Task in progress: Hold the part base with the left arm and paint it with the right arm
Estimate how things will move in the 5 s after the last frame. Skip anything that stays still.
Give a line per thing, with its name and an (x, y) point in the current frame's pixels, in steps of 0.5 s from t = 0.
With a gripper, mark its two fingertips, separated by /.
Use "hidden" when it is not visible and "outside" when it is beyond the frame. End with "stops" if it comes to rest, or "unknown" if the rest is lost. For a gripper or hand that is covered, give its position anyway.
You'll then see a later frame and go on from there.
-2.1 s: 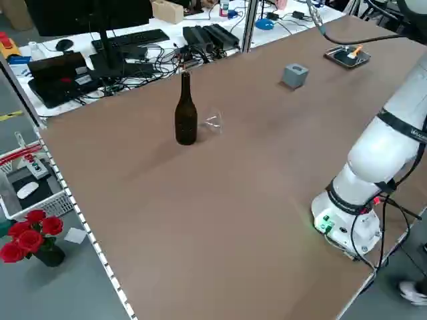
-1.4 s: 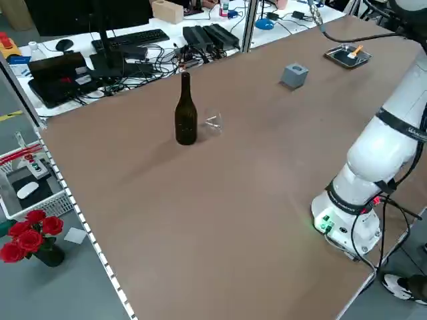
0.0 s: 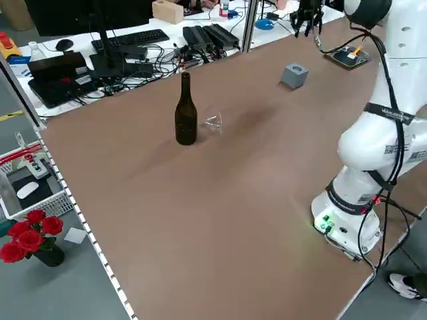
left gripper: (296, 37)/(318, 34) (297, 54)/(316, 50) (295, 63)/(311, 59) (290, 68)/(305, 63) (286, 72)/(300, 67) (287, 75)/(301, 70) (289, 74)/(300, 69) (291, 73)/(299, 68) stops
right gripper: outside outside outside outside (365, 39)/(372, 47) (361, 42)/(368, 51) (359, 43)/(366, 52) (357, 44)/(364, 52) (357, 45)/(362, 52) stops

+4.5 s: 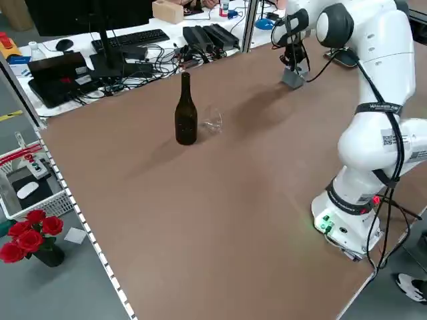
right gripper: (358, 47)/(361, 51) (356, 48)/(359, 51) (354, 49)/(357, 52) (351, 49)/(355, 53) (348, 49)/(351, 53) (347, 50)/(350, 53) (346, 51)/(350, 54) (349, 50)/(352, 53) (353, 47)/(356, 51) (352, 41)/(355, 44) (347, 35)/(350, 38)

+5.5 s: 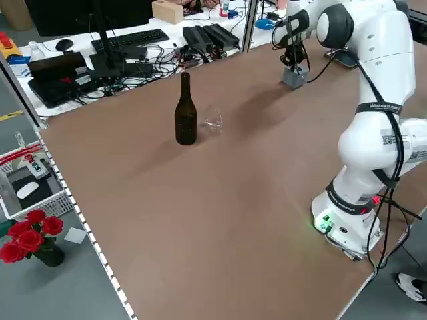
small orange-handled paintbrush: hidden hidden (310, 41) (309, 48) (309, 56) (309, 64) (310, 67) (312, 71) (311, 69) (310, 65) (308, 53)
right gripper: (337, 31)/(340, 34) (325, 33)/(329, 37) (314, 36)/(317, 39) (311, 43)/(315, 46) (311, 50)/(314, 54) (311, 58)/(314, 61) (313, 61)/(316, 64) (315, 64)/(319, 67) (315, 62)/(318, 66) (313, 59)/(316, 62) (311, 48)/(314, 51)

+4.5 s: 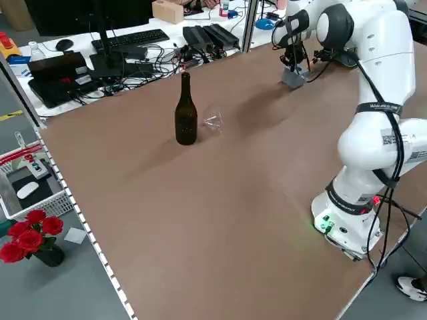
small orange-handled paintbrush: (310, 65) (308, 53) (306, 44) hidden hidden hidden hidden hidden (355, 51) stops
left gripper: (292, 71)/(298, 68) (292, 71)/(298, 68) (292, 71)/(298, 68) (292, 71)/(298, 68) (292, 71)/(298, 68) (292, 71)/(298, 68) (291, 69)/(299, 65) (290, 66)/(301, 63) (285, 62)/(298, 58) (263, 46)/(282, 42) (242, 31)/(265, 27)
right gripper: (313, 59)/(316, 62) (311, 48)/(314, 51) (312, 39)/(315, 43) (325, 39)/(328, 42) (337, 38)/(341, 41) (348, 38)/(352, 41) (351, 41)/(355, 44) (354, 44)/(358, 47) (357, 45)/(361, 49) (359, 42)/(364, 48) (360, 39)/(368, 46)

